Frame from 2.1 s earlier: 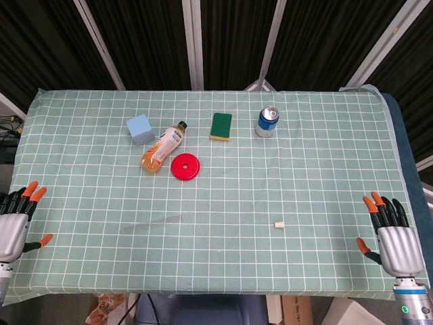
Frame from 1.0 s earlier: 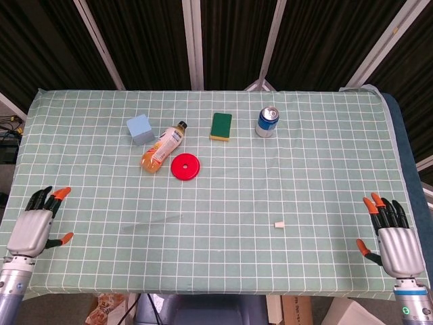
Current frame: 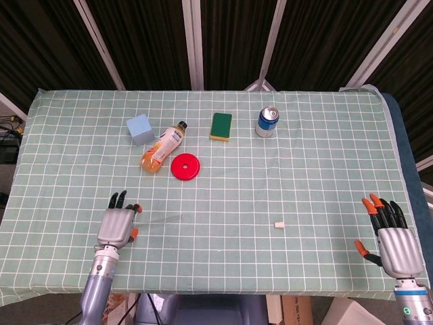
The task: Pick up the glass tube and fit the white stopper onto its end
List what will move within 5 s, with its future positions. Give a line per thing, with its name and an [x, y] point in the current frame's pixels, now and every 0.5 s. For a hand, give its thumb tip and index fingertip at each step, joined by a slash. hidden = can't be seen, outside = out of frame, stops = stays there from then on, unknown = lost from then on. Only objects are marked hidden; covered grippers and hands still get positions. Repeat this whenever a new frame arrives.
clear glass tube: [152, 223] [152, 223] [152, 223] [152, 223] [153, 220] [155, 207] [155, 193] [156, 185] [157, 180] [159, 175] [160, 173]
left robot hand: [137, 230]/[141, 210] [143, 231]/[146, 215] [145, 231]/[148, 219] [145, 229]/[148, 219] [146, 226]/[149, 217] [148, 215]/[151, 205] [146, 199]/[152, 189] [145, 190]/[152, 180] [146, 184]/[152, 175] [148, 180]/[153, 170] [149, 177]/[152, 167]
right robot hand: [356, 241]/[363, 198] [356, 241]/[363, 198] [356, 240]/[363, 198] [356, 240]/[364, 198] [356, 240]/[364, 198] [355, 241]/[363, 198] [345, 239]/[349, 196] [326, 235]/[325, 202] [303, 231]/[302, 214] [294, 233]/[291, 219] [286, 233]/[284, 221]

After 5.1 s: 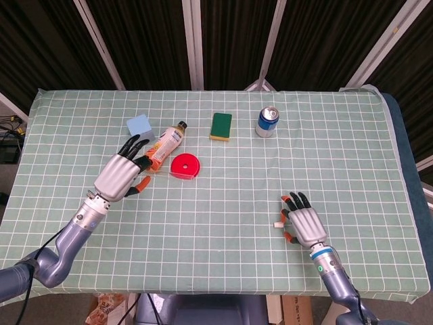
clear glass tube: [160, 173] [158, 171] [156, 170] [154, 169] [155, 169] [161, 169] [183, 169] [196, 168] [207, 169] [215, 170] [219, 170]
white stopper: [279, 225] [278, 225] [278, 225] [278, 225] [279, 224] [283, 205] [286, 163] [275, 159] [263, 162] [258, 164] [257, 165]
left robot hand: [150, 177]/[152, 167] [147, 175]/[150, 165] [145, 174]/[147, 165] [143, 173]/[146, 164] [145, 173]/[147, 164] [152, 174]/[154, 164] [175, 176]/[179, 165] [190, 174]/[193, 163] [200, 176]/[204, 164] [207, 177]/[210, 166] [210, 177]/[214, 167]
right robot hand: [285, 233]/[283, 221] [283, 230]/[281, 219] [281, 230]/[279, 219] [280, 230]/[278, 219] [281, 228]/[280, 220] [285, 209]/[285, 201] [288, 168]/[289, 159] [277, 162]/[276, 153] [266, 165]/[264, 156] [262, 167]/[259, 157] [260, 169]/[258, 159]

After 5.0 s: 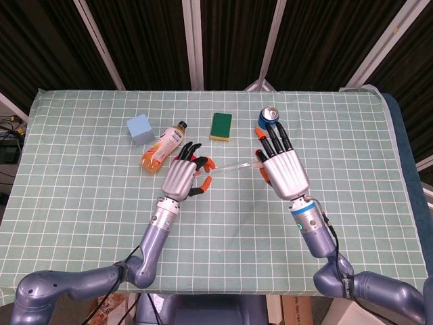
clear glass tube: [219, 170] [223, 171] [226, 171] [227, 172] [226, 172] [216, 179] [203, 191] [192, 199] [186, 203] stops
white stopper: [257, 165] [257, 165] [257, 167] [256, 168] [256, 168] [246, 183] [233, 199] [222, 207] [216, 210] stops
left robot hand: [210, 177]/[214, 167] [213, 179]/[216, 169] [215, 179]/[218, 169] [216, 179]/[220, 170] [216, 178]/[219, 169] [208, 183]/[212, 174] [198, 192]/[203, 183] [185, 201]/[190, 187] [165, 207]/[170, 180] [121, 216]/[121, 174] [78, 227]/[75, 180]
right robot hand: [260, 169]/[258, 159] [260, 169]/[258, 160] [260, 170]/[258, 161] [259, 172]/[257, 163] [259, 173]/[254, 159] [269, 174]/[260, 145] [279, 173]/[269, 138] [283, 175]/[275, 139] [289, 182]/[283, 145] [320, 206]/[322, 166] [354, 232]/[365, 189]

